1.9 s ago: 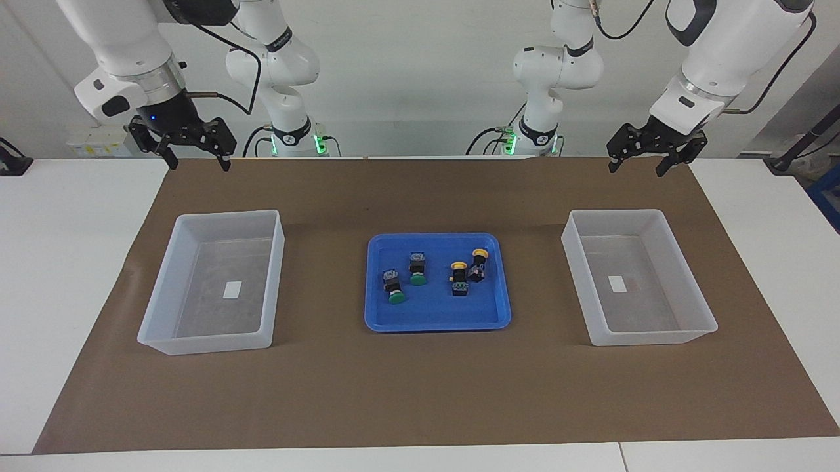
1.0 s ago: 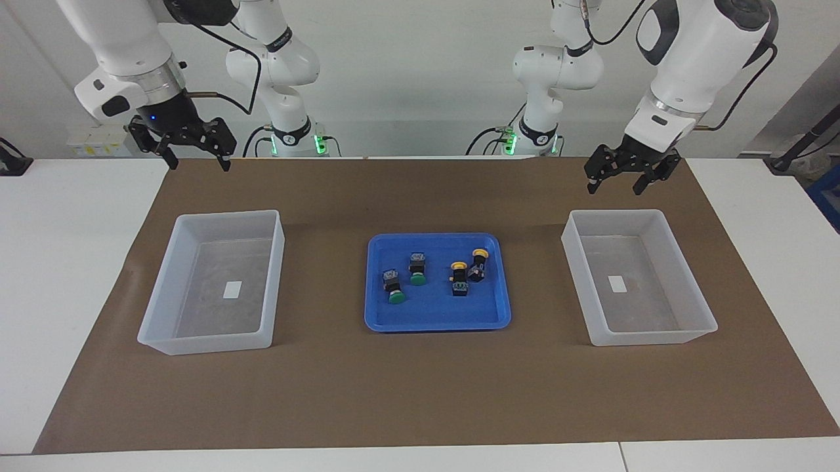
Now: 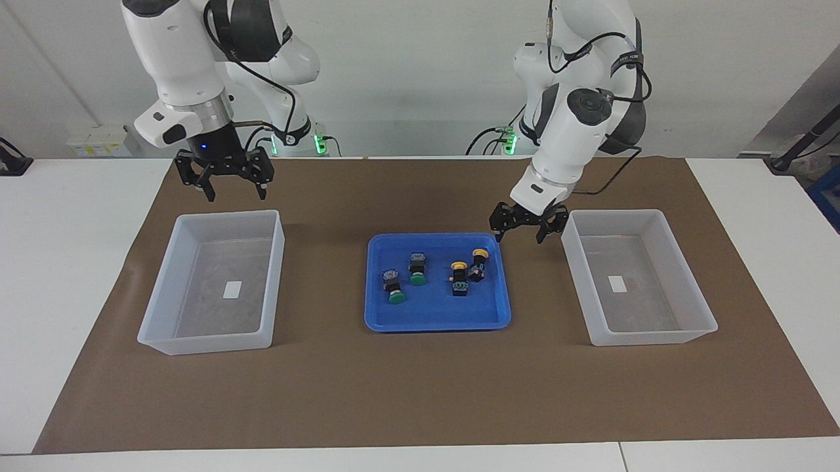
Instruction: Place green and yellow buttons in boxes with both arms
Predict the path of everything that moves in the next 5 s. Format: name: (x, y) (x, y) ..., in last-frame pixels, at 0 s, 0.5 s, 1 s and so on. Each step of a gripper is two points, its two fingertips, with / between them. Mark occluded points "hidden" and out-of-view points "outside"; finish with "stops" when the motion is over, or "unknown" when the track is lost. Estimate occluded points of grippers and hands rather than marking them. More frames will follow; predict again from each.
green push button: (392, 286) (392, 286) (392, 286) (392, 286) (392, 286) (392, 286) (392, 286) (395, 287) (375, 283) (319, 272) (245, 268)
yellow push button: (478, 265) (478, 265) (478, 265) (478, 265) (477, 265) (475, 266) (479, 265) (530, 261) (592, 261) (618, 269) (610, 290)
robot's left gripper: (500, 240)/(537, 241) (481, 240)/(516, 243) (469, 242)/(504, 245) (463, 253)/(493, 256) (459, 262)/(486, 266) (464, 267)/(477, 268) (466, 265)/(478, 266) (511, 259)/(524, 260) (603, 257)/(616, 259) (611, 264)/(624, 266) (600, 289)/(613, 290)
robot's right gripper: (214, 198)/(262, 197) (268, 225)/(313, 220) (329, 268)/(371, 259) (369, 281)/(406, 269) (386, 286)/(416, 275) (383, 287)/(412, 277) (383, 286)/(409, 278) (383, 287)/(406, 280) (380, 288)/(395, 284) (313, 269)/(330, 267) (236, 264)/(253, 264)

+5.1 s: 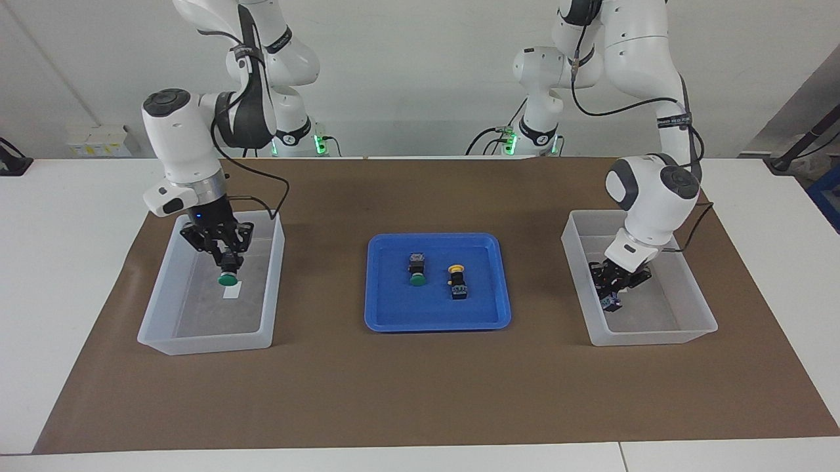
green push button: (228, 267) (198, 275) (208, 283) stops
yellow push button: (458, 282) (458, 282) (458, 282) (458, 282) (458, 282) (458, 282) (458, 282) (459, 282) (480, 285) (562, 285) (630, 286)
robot's left gripper: (599, 294)/(612, 294) (598, 295)/(616, 296) (601, 282)/(637, 285) (564, 274)/(599, 276) (484, 273)/(515, 271) (449, 275)/(477, 273) (443, 278)/(469, 277) (449, 280)/(461, 279) (459, 282)/(471, 281) (541, 276)/(553, 274) (631, 277)/(644, 276)
robot's right gripper: (222, 263)/(239, 263) (193, 272)/(209, 272) (200, 281)/(216, 281) (184, 283)/(212, 284) (185, 263)/(227, 265) (264, 254)/(305, 256) (311, 259)/(351, 260) (350, 261)/(389, 261) (376, 259)/(414, 258) (389, 260)/(425, 257) (401, 264)/(431, 260)

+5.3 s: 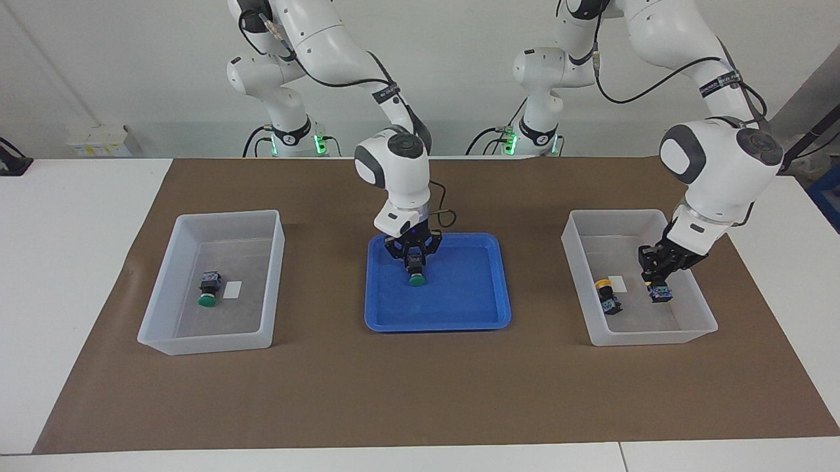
green push button: (416, 269) (368, 260) (306, 253) (250, 253) (235, 264) (235, 280) (236, 286) stops
robot's left gripper: (648, 279)/(661, 278) (645, 283)/(658, 282) (638, 284)/(661, 282) (659, 264)/(685, 263) (637, 225)/(666, 225) (636, 176)/(666, 177) (622, 181)/(658, 181) (646, 185)/(689, 183) (661, 175)/(704, 172) (664, 175)/(708, 171) (669, 182)/(713, 180)
robot's right gripper: (406, 266)/(423, 264) (373, 257)/(389, 257) (295, 244)/(312, 246) (238, 245)/(256, 245) (225, 260)/(243, 258) (229, 276)/(246, 274) (228, 278)/(244, 277) (219, 278)/(245, 276) (197, 263)/(237, 264) (178, 226)/(222, 230) (166, 193)/(212, 195)

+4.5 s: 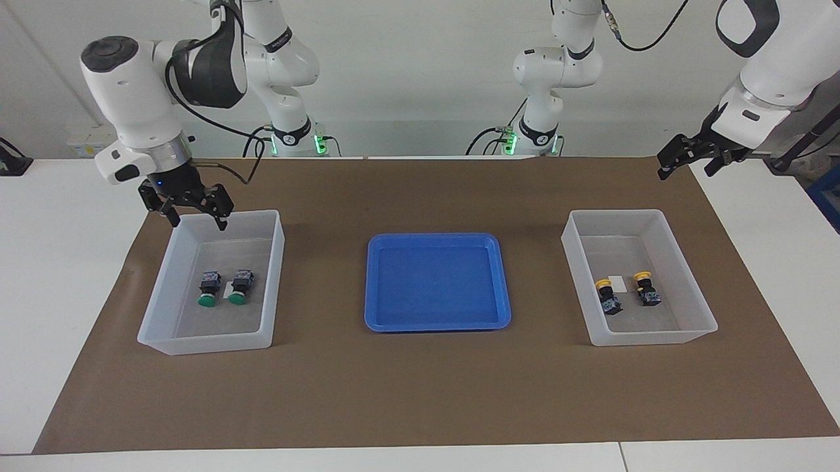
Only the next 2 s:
robot's left gripper: (665, 175)/(708, 172) (669, 183)/(713, 180) (650, 200)/(694, 200) (637, 198)/(681, 200) (636, 197)/(680, 198)
robot's right gripper: (178, 224)/(222, 227) (164, 190)/(211, 192) (165, 184)/(212, 186) (181, 184)/(227, 186) (177, 180)/(225, 183)

